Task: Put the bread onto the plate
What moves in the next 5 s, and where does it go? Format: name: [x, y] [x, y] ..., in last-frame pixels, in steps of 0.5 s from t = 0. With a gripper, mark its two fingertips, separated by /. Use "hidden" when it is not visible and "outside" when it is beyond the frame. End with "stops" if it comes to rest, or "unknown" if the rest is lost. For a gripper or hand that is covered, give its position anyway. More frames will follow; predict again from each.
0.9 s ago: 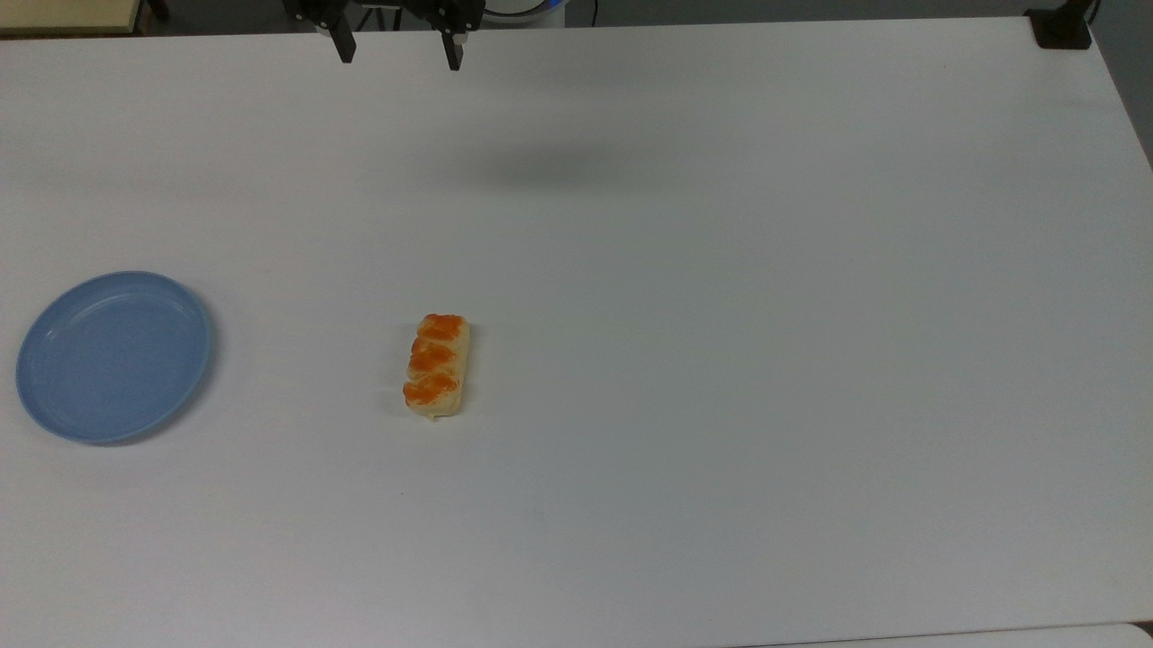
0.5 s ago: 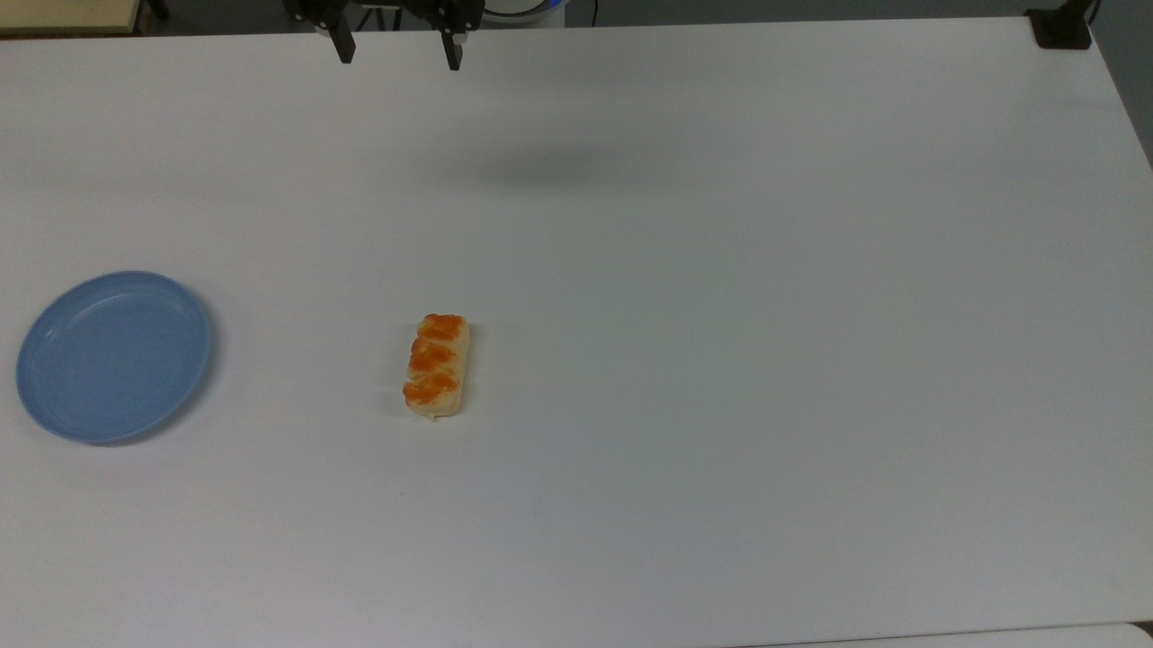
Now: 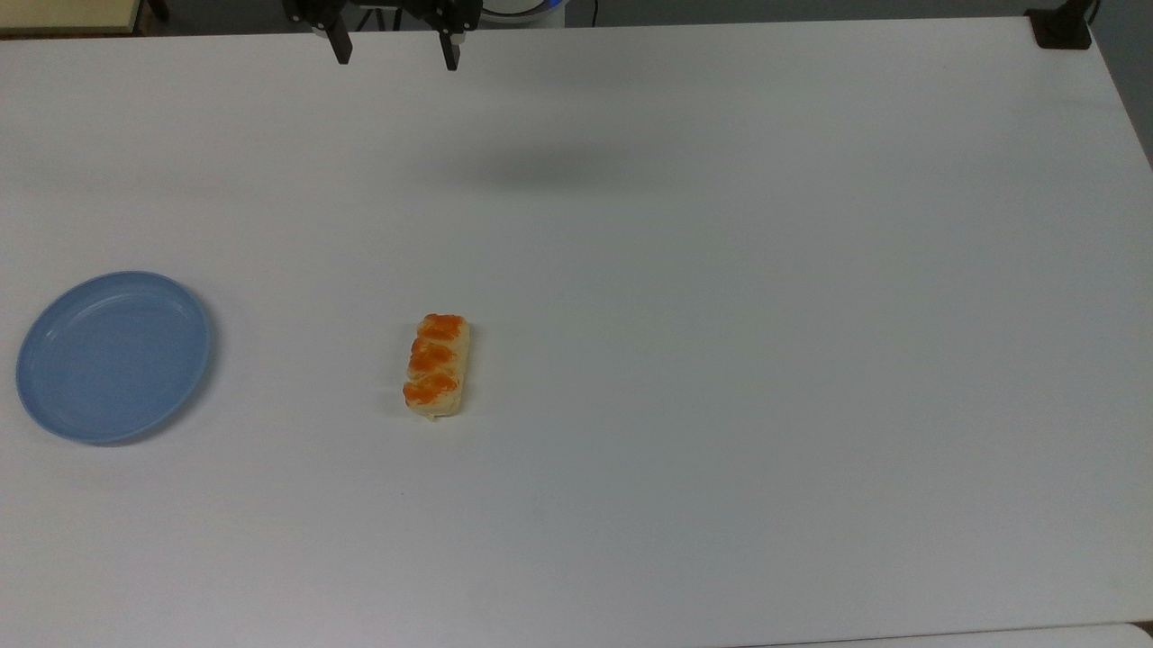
golden braided bread: [436, 365] [436, 365] [436, 365] [436, 365] [433, 367] [378, 359] [209, 302] [131, 343] [117, 361] [138, 364] [139, 364]
gripper: [350, 58]/[447, 63] [336, 116]/[432, 124] [342, 255]/[434, 264] [364, 340]/[446, 358] [398, 358]/[460, 370] [378, 359]/[413, 367] [189, 293]/[230, 297] [102, 329]/[143, 332] [97, 355]/[140, 359] [66, 344]/[158, 352] [45, 219]/[137, 243]

